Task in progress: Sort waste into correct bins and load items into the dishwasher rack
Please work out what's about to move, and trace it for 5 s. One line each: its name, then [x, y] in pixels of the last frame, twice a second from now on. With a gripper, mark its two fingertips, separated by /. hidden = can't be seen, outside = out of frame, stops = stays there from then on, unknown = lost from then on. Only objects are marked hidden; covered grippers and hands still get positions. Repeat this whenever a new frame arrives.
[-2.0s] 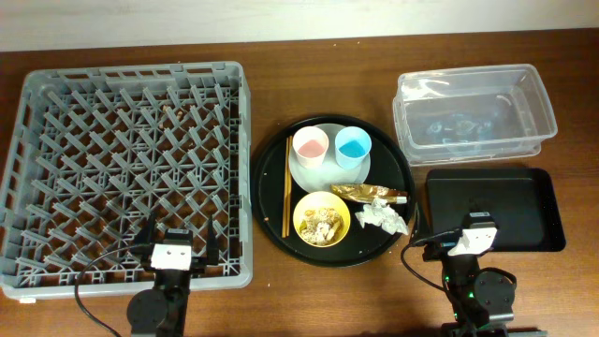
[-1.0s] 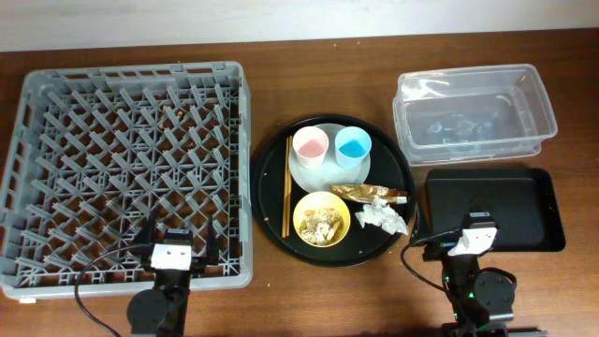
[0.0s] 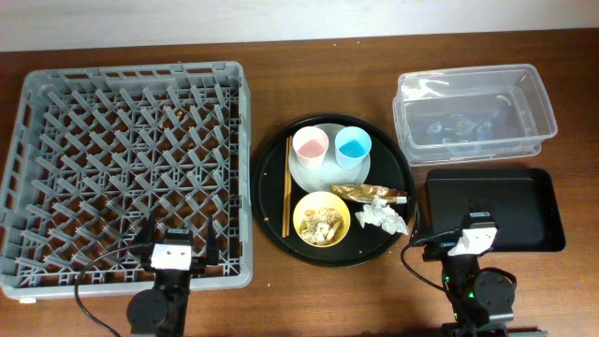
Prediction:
robot's left gripper: [156, 212]/[209, 216] [156, 212]/[209, 216] [169, 204]/[221, 215] [123, 210]/[193, 224] [140, 155]/[206, 175] [225, 149]/[230, 149] [272, 189]/[311, 197] [274, 184]/[283, 186] [277, 185]/[287, 187] [281, 189]/[290, 191] [280, 193]/[289, 195]

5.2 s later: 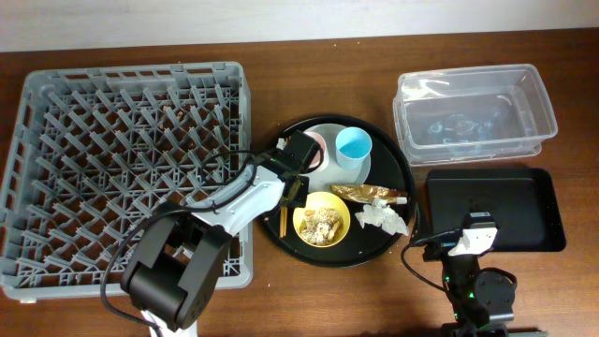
robot's left gripper: [281, 193]/[290, 194] [279, 190]/[290, 192] [275, 188]/[286, 189] [274, 188]/[285, 188] [277, 179]/[289, 180] [278, 180]/[287, 180] stops

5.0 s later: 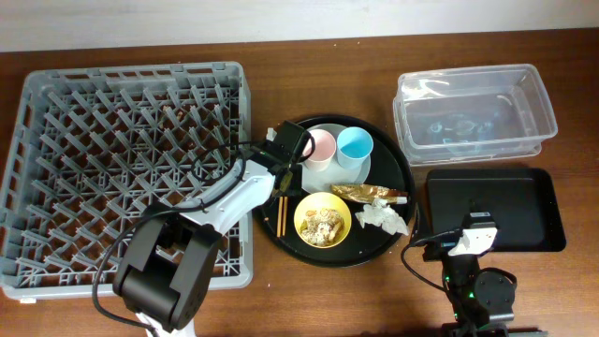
wooden chopstick: [281, 186] [281, 186] [281, 186] [258, 183] [230, 178] [205, 174] [210, 177] [215, 180] stops
robot's left gripper: [277, 182]/[283, 182] [279, 185]/[284, 185] [282, 185]/[282, 185] [286, 158]/[286, 158] [211, 154]/[211, 154] [207, 167]/[207, 167] [198, 169]/[218, 170] [220, 169]/[232, 169] [271, 167]/[293, 170] [289, 185]/[299, 187] [289, 188]/[298, 189]

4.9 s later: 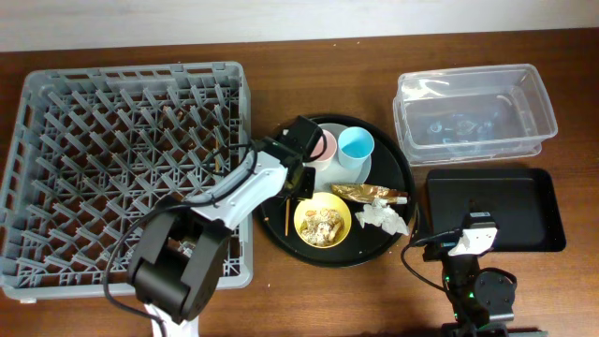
wooden chopstick: [288, 185] [288, 185] [288, 186] [287, 180] [272, 167] [240, 163] [226, 165] [227, 171] [232, 174] [237, 176] [237, 176]
robot's left gripper: [290, 189]/[299, 190] [288, 183]/[295, 184] [290, 186]/[291, 186] [288, 177]/[288, 177] [285, 171]/[285, 171] [225, 163]/[225, 163] [226, 164]/[226, 164] [224, 173]/[224, 173] [223, 176]/[226, 176] [219, 175]/[234, 175] [122, 171]/[171, 147]

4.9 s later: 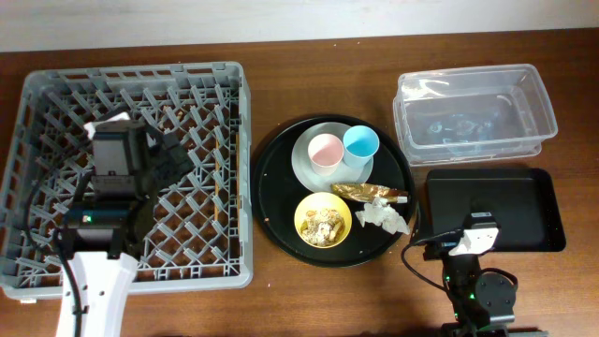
robot's right gripper: [420, 202]/[468, 199] [421, 199]/[474, 189] [413, 183]/[434, 181] [437, 186]/[465, 195] [428, 210]/[443, 212] [415, 209]/[429, 209] [406, 211]/[420, 211] [406, 209]/[420, 209] [405, 199]/[421, 199] [375, 212]/[396, 211] [373, 219]/[394, 218]

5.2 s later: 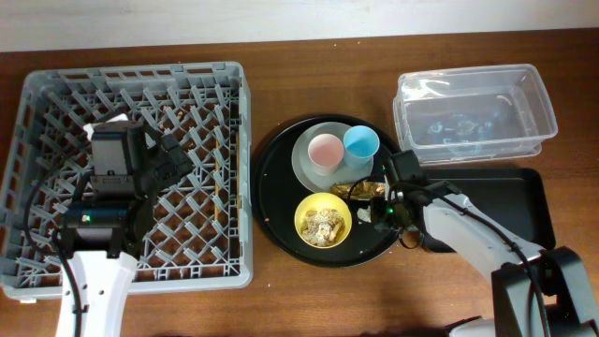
crumpled white napkin: [380, 215] [402, 131] [422, 125] [442, 119] stops
gold foil wrapper: [369, 191] [369, 191] [369, 191] [369, 191] [369, 191] [370, 192] [375, 196] [380, 199] [380, 200] [380, 201] hidden
robot's right gripper: [373, 217]/[392, 216] [413, 137]/[413, 137] [420, 113]/[455, 127] [360, 202]/[369, 207] [366, 188]/[378, 204] [364, 189]/[376, 203] [362, 180]/[379, 197] [368, 194]/[368, 195] [360, 191]/[376, 201] [361, 193]/[361, 193] [370, 203]/[370, 203]

